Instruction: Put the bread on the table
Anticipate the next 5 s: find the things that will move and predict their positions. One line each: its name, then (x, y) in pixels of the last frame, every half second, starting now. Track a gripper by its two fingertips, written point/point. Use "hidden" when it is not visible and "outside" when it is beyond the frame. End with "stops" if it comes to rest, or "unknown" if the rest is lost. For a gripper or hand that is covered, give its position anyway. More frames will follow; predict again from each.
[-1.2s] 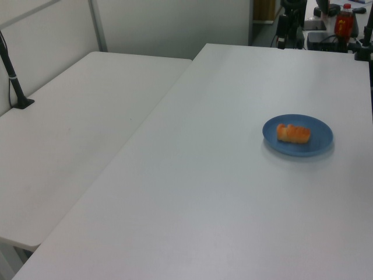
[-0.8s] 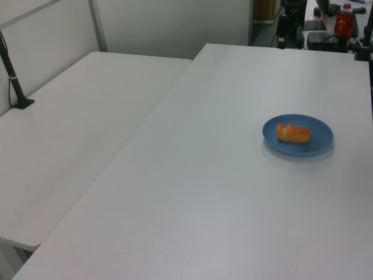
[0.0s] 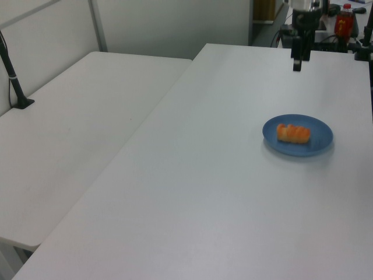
golden bread roll: (293, 134) (293, 134) (293, 134) (293, 134) (294, 134) (293, 135) (295, 125) (298, 96) (302, 58) (305, 50) (304, 63)
gripper: (305, 62)/(296, 71) (303, 101)/(296, 113) (295, 118)/(288, 130) (296, 125)/(289, 137) (296, 128)/(291, 139) (296, 134)/(293, 140) (296, 133)/(295, 135) (298, 87)/(297, 89) (304, 57)/(303, 58) (307, 47)/(306, 48) (305, 66)/(304, 67)

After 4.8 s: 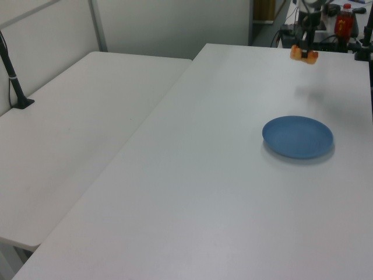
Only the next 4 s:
golden bread roll: (304, 55) (305, 72) (311, 77) (313, 77) stops
gripper: (305, 56)/(305, 58) (306, 73)/(305, 74) (313, 78)/(312, 80) (315, 74)/(311, 81) (316, 70)/(311, 80) (313, 52)/(304, 62) (299, 35)/(288, 43) (290, 44)/(279, 53) (290, 44)/(279, 53)

